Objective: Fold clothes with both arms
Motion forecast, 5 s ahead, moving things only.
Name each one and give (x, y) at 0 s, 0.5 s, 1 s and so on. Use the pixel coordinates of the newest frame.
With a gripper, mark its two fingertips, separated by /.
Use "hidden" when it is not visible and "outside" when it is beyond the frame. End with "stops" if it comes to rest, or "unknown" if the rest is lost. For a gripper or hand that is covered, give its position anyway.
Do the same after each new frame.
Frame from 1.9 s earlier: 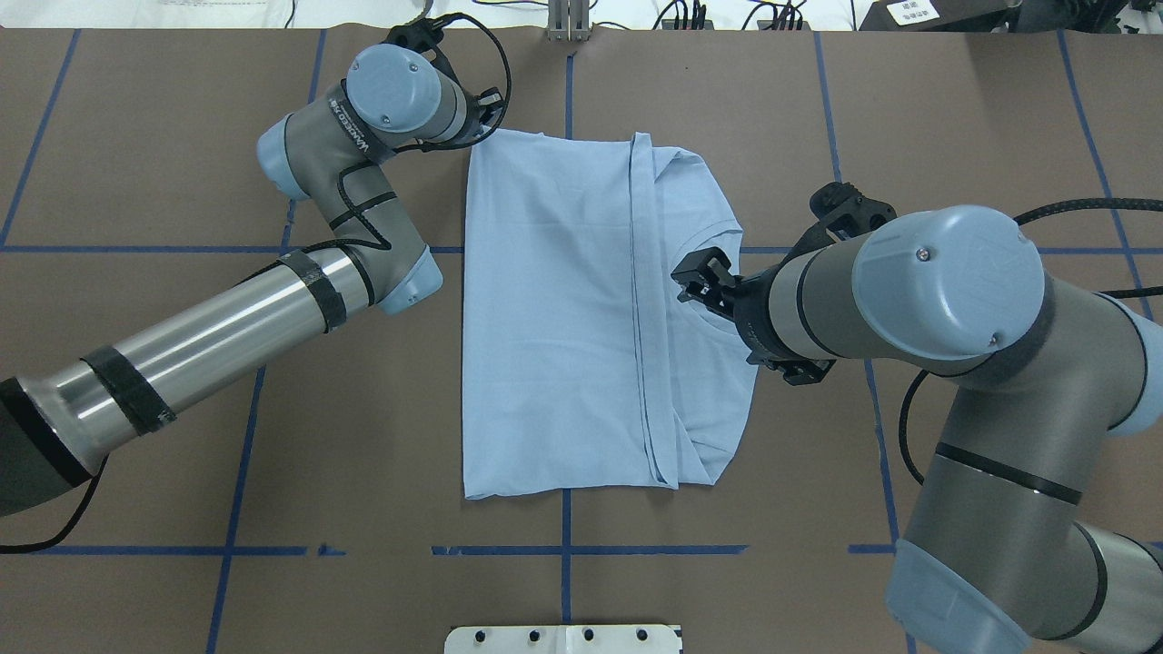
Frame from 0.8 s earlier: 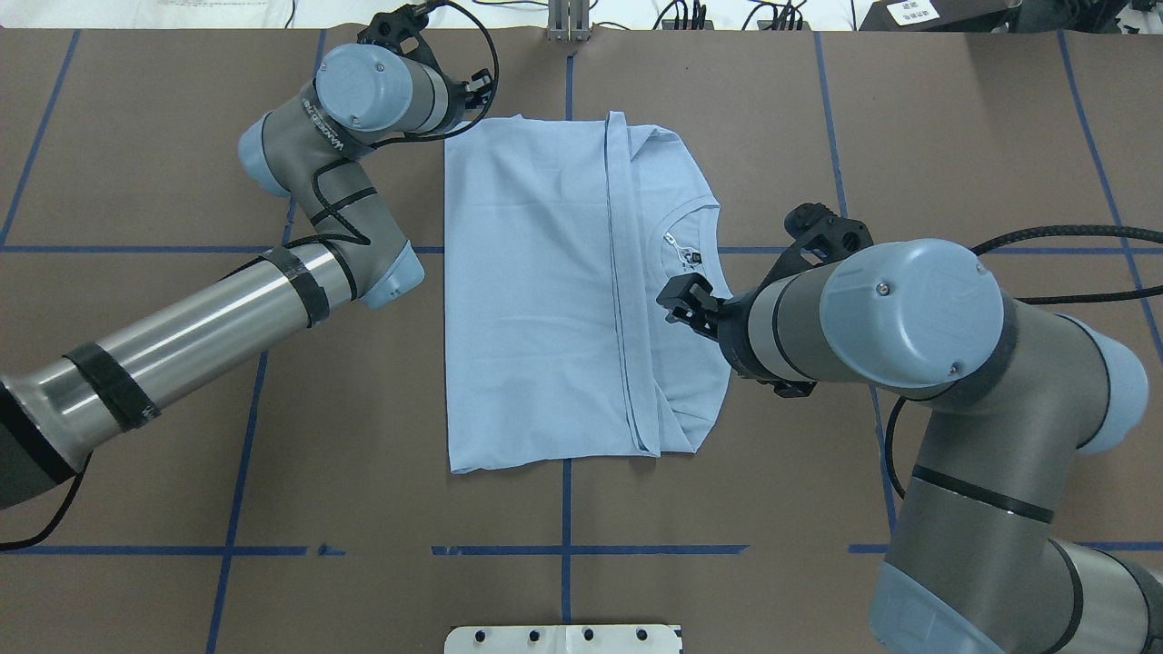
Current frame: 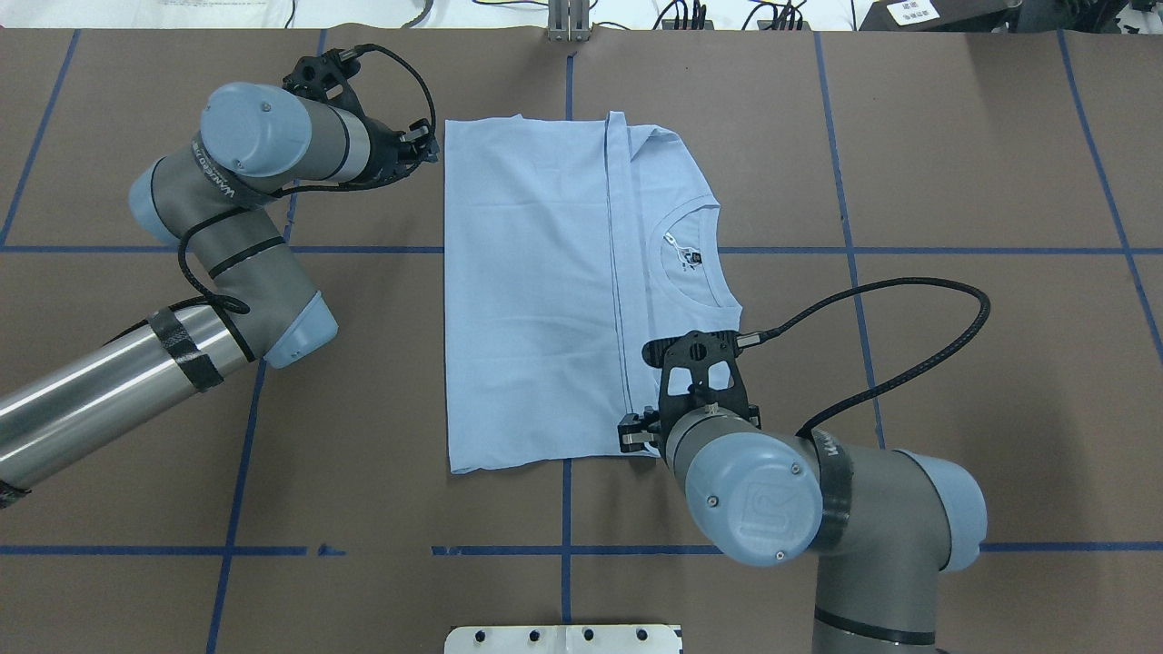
robot's right gripper: (649, 413)/(700, 407) (647, 434)/(687, 420) (631, 436)/(667, 420) (622, 440)/(654, 424) (639, 430)/(641, 429) (662, 419)/(662, 419) (698, 424)/(698, 424) (707, 427)/(707, 427) (714, 434)/(722, 432) (698, 434)/(726, 433) (685, 414)/(727, 429)

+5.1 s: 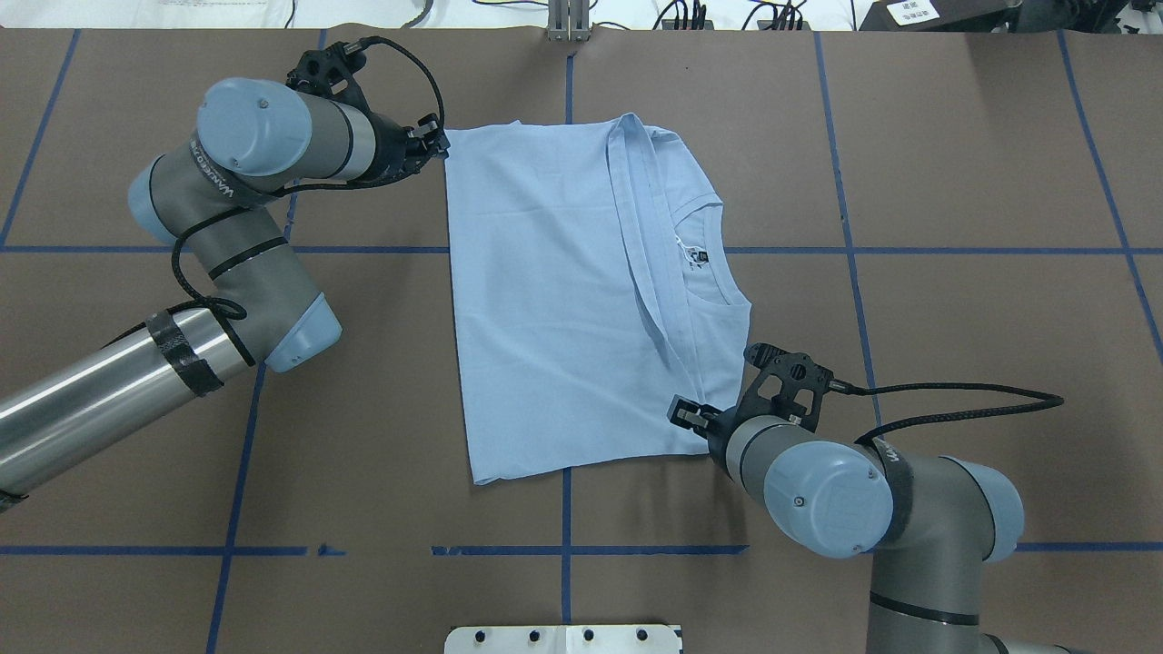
robot's left gripper: (418, 166)/(445, 152) (419, 166)/(446, 152) (421, 165)/(448, 150) (422, 165)/(449, 150) (422, 165)/(449, 150) (422, 165)/(449, 149) (430, 170)/(457, 153) (480, 337)/(510, 314) (496, 497)/(528, 473) (477, 520)/(510, 496) (466, 506)/(500, 483)
robot's right gripper: (687, 408)/(729, 425) (683, 385)/(731, 410) (682, 388)/(733, 417) (681, 398)/(731, 428) (684, 402)/(728, 429) (700, 413)/(705, 417) (699, 412)/(700, 413) (708, 419)/(709, 420) (704, 438)/(706, 439) stops

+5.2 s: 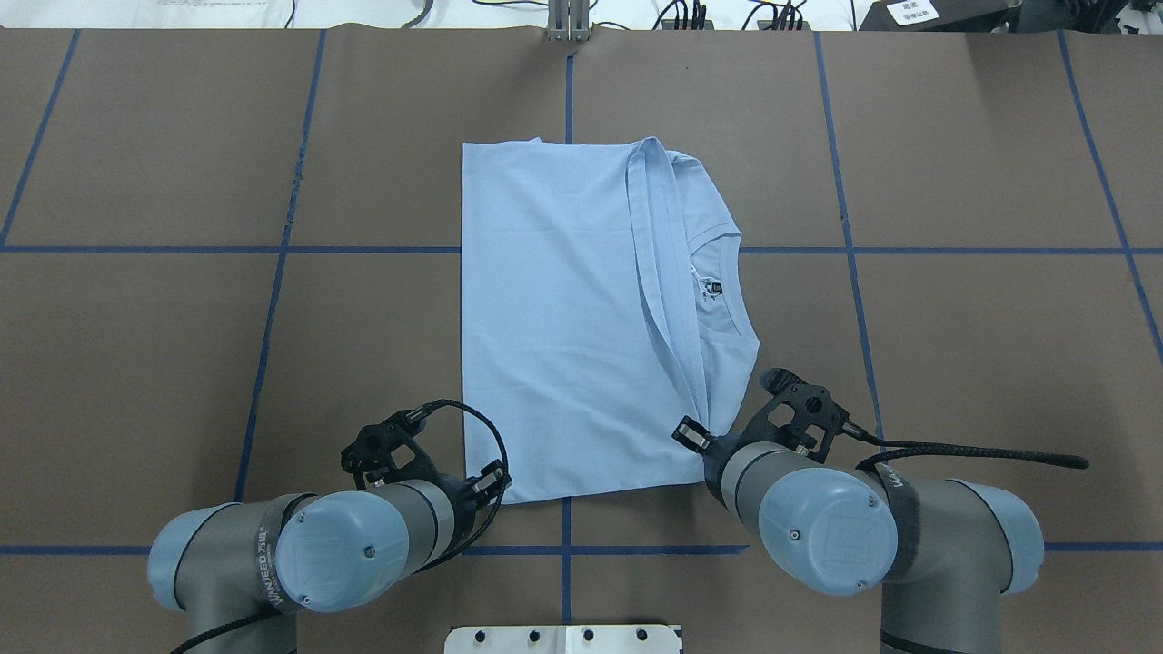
light blue t-shirt: (598, 318) (598, 318) (598, 318) (598, 321) (599, 331) (609, 368) (613, 335) (616, 306) (616, 293) stops
robot's left gripper: (466, 508)/(500, 485) (466, 510)/(497, 488) (467, 509)/(492, 492) (481, 501)/(482, 500) (481, 497)/(482, 496) (471, 496)/(473, 495) (481, 380)/(482, 379) (482, 263)/(483, 262) (497, 234)/(498, 233) (462, 164)/(494, 149) (424, 162)/(486, 144)
robot's right gripper: (706, 444)/(707, 445) (705, 444)/(706, 445) (705, 446)/(706, 446) (704, 446)/(705, 447) (696, 459)/(698, 460) (706, 486)/(707, 487) (728, 407)/(729, 408) (707, 313)/(709, 314) (708, 263)/(709, 264) (699, 158)/(734, 172) (741, 139)/(800, 161)

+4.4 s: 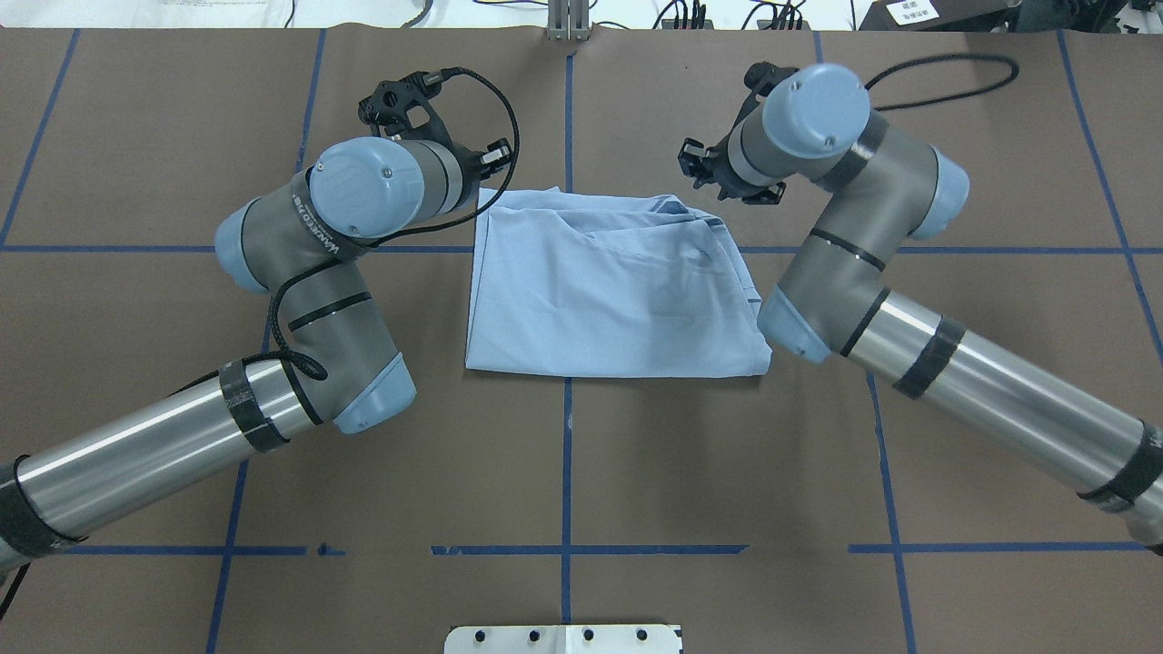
robot's left gripper: (471, 170)/(494, 160) (437, 159)/(498, 137) (311, 155)/(377, 156) (101, 76)/(175, 103) outside outside outside outside outside outside outside
robot's right gripper: (700, 173)/(726, 184) (722, 136)/(780, 159) (893, 142)/(954, 153) (1109, 132)/outside outside outside outside outside outside outside outside

